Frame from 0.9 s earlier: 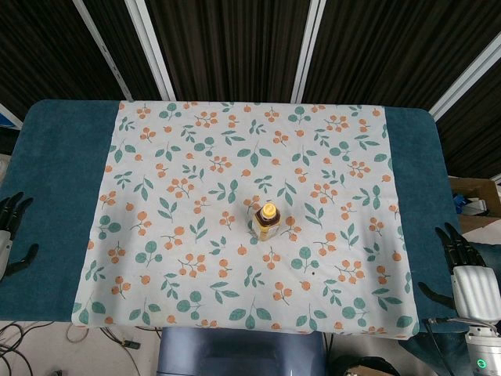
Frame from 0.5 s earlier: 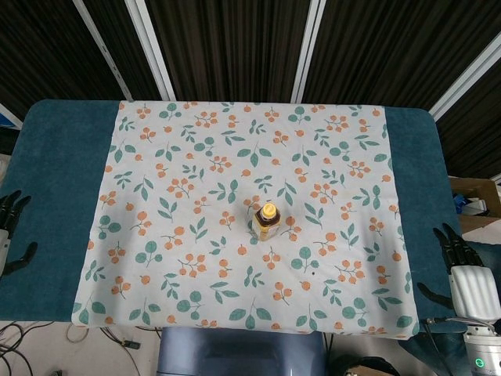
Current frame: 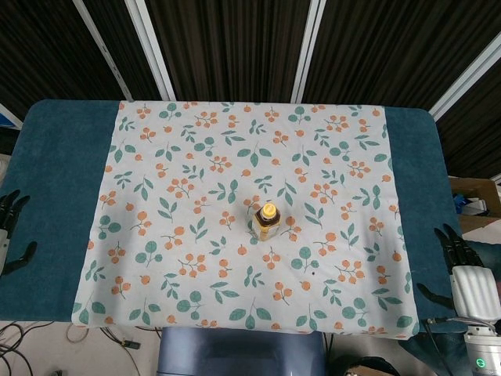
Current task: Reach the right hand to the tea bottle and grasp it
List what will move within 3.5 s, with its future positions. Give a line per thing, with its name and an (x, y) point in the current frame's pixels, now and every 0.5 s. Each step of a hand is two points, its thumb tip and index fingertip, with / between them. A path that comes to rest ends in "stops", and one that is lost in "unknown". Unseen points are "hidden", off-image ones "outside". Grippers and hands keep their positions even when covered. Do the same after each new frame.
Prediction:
tea bottle with yellow cap: (266, 222) (266, 222) (266, 222) (266, 222) (266, 222) (266, 222) (266, 219) (284, 208)
left robot hand: (34, 243)/(30, 197) (35, 240)/(29, 194) (32, 239)/(26, 193) (29, 238)/(25, 192) (26, 237)/(21, 191) (25, 236)/(18, 190) stops
right robot hand: (417, 284)/(434, 229) (395, 284)/(410, 227) (346, 259)/(359, 208) (306, 246)/(318, 196) (281, 246)/(289, 195) (267, 244)/(272, 200) (263, 235)/(268, 201) (278, 224)/(284, 191)

